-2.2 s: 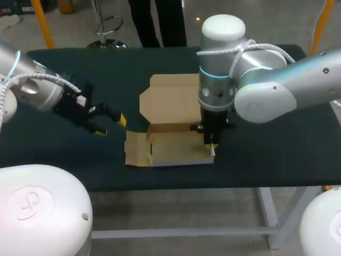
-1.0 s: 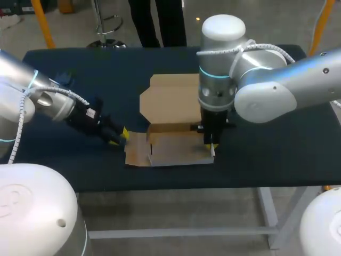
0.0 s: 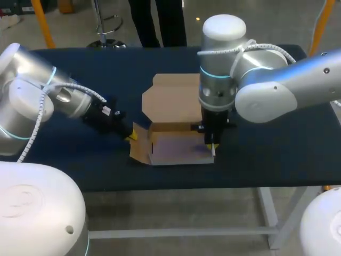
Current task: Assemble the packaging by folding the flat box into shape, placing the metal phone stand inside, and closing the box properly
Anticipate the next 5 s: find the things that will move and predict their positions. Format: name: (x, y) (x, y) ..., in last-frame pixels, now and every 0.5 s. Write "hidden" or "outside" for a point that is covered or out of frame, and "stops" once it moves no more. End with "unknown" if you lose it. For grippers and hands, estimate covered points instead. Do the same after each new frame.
robot's left gripper: (133, 137) (142, 132) (139, 129) (115, 134) (112, 141) (116, 145) (123, 146) (128, 143) (137, 139) (139, 136) (141, 137)

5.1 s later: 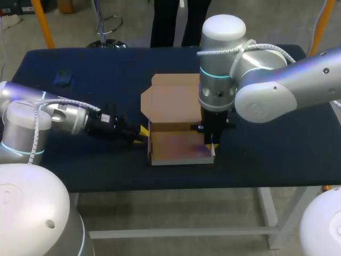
robot's left gripper: (142, 136) (146, 138) (150, 139) (152, 140) (152, 140) (151, 140) (150, 142) (149, 143) (149, 143) (148, 143) (146, 142)
robot's right gripper: (213, 146) (213, 146) (213, 146) (214, 146) (214, 146) (213, 146) (213, 146) (213, 146) (211, 145) (213, 142) (224, 140)

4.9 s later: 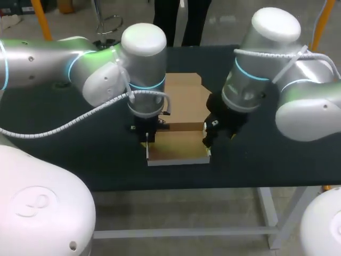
cardboard box: (175, 119) (172, 119) (168, 119) (163, 118) stops
robot's left gripper: (147, 142) (142, 142) (138, 142) (133, 141) (133, 138) (132, 140) (134, 139) (134, 138) (136, 135) (128, 137) (111, 141)
robot's right gripper: (221, 140) (233, 143) (238, 143) (247, 147) (247, 147) (245, 148) (245, 148) (243, 148) (242, 146) (246, 144) (254, 144)

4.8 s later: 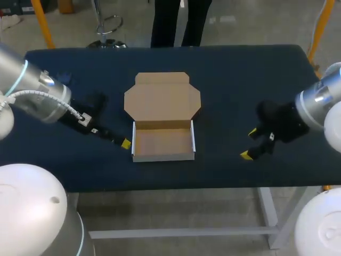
robot's left gripper: (117, 140) (106, 141) (96, 139) (88, 141) (84, 143) (84, 141) (81, 142) (74, 139) (73, 134) (69, 130) (65, 128)
robot's right gripper: (250, 144) (265, 144) (278, 142) (288, 135) (295, 134) stops

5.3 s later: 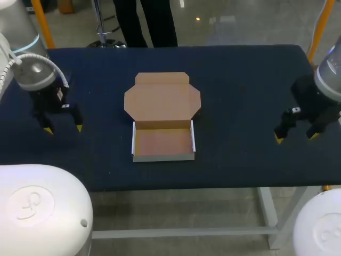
robot's left gripper: (65, 128) (68, 128) (69, 123) (66, 117) (63, 111) (59, 106) (58, 102) (59, 98) (60, 94) (58, 91) (59, 89)

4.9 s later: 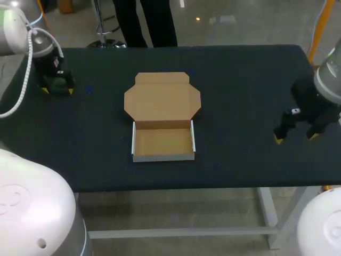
robot's left gripper: (59, 89) (60, 87) (60, 85) (61, 83) (61, 82) (61, 80) (62, 79) (62, 78) (59, 76) (61, 77) (61, 85)
robot's right gripper: (296, 136) (296, 136) (296, 136) (296, 136) (296, 136) (296, 136) (296, 136) (296, 136) (296, 136) (287, 136) (279, 143)

